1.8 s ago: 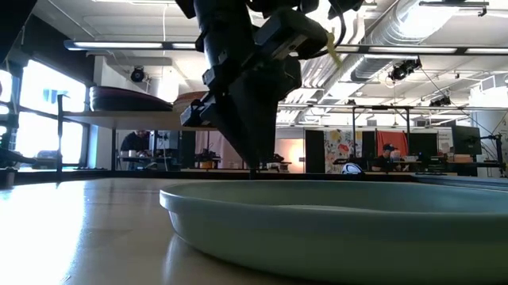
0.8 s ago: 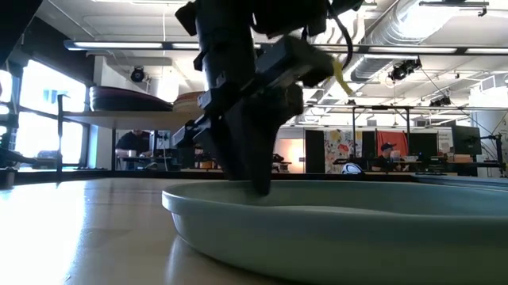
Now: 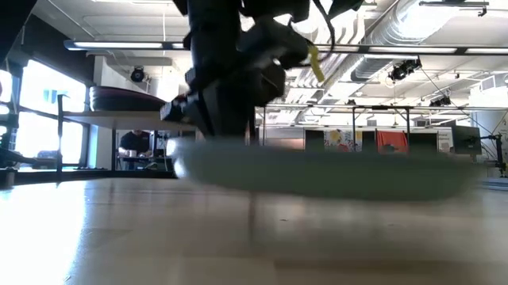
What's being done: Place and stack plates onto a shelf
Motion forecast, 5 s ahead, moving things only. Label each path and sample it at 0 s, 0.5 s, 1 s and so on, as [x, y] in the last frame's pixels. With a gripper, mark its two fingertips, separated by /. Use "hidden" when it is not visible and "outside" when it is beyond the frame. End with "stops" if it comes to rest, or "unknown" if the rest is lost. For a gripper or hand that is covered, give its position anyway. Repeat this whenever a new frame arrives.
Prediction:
pale green plate: [326, 169] [272, 109] [224, 65] [211, 83] [212, 89] [213, 91] [215, 90] [215, 91] [213, 94] stops
robot's left gripper: [232, 169]/[232, 169] [206, 84]/[207, 84] [187, 69]/[187, 69] [174, 84]/[175, 84] [177, 87]/[178, 87] [181, 93]/[182, 93] [181, 93]/[181, 93] [183, 92]/[184, 92] [181, 93]/[186, 91] [184, 80]/[188, 78] [188, 46]/[191, 43]
robot's right gripper: [329, 16]/[329, 18] [330, 16]/[329, 19] [328, 15]/[328, 18] [323, 12]/[323, 15] [323, 15]/[324, 18] [323, 15]/[324, 18] [323, 16]/[324, 18] [324, 16]/[324, 19] [326, 17]/[327, 20] [328, 19]/[328, 22] [331, 56]/[332, 59]

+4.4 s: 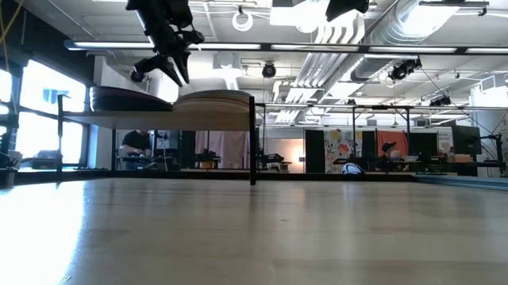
robot's left gripper: [183, 86]/[188, 84] [186, 49]/[190, 47] [168, 62]/[169, 57] [146, 97]/[146, 94] [138, 115]/[138, 115] [134, 126]/[134, 125] [134, 127]/[134, 127] [134, 123]/[134, 123] [131, 83]/[130, 83] [128, 69]/[128, 69] [129, 83]/[128, 83]
robot's right gripper: [326, 17]/[327, 20] [331, 49]/[332, 52] [326, 77]/[326, 80] [332, 94]/[333, 98] [332, 95]/[333, 98] [332, 95]/[333, 99] [343, 74]/[343, 78] [372, 10]/[371, 15] outside/[387, 4] [388, 94]/[387, 98] [391, 88]/[390, 92]

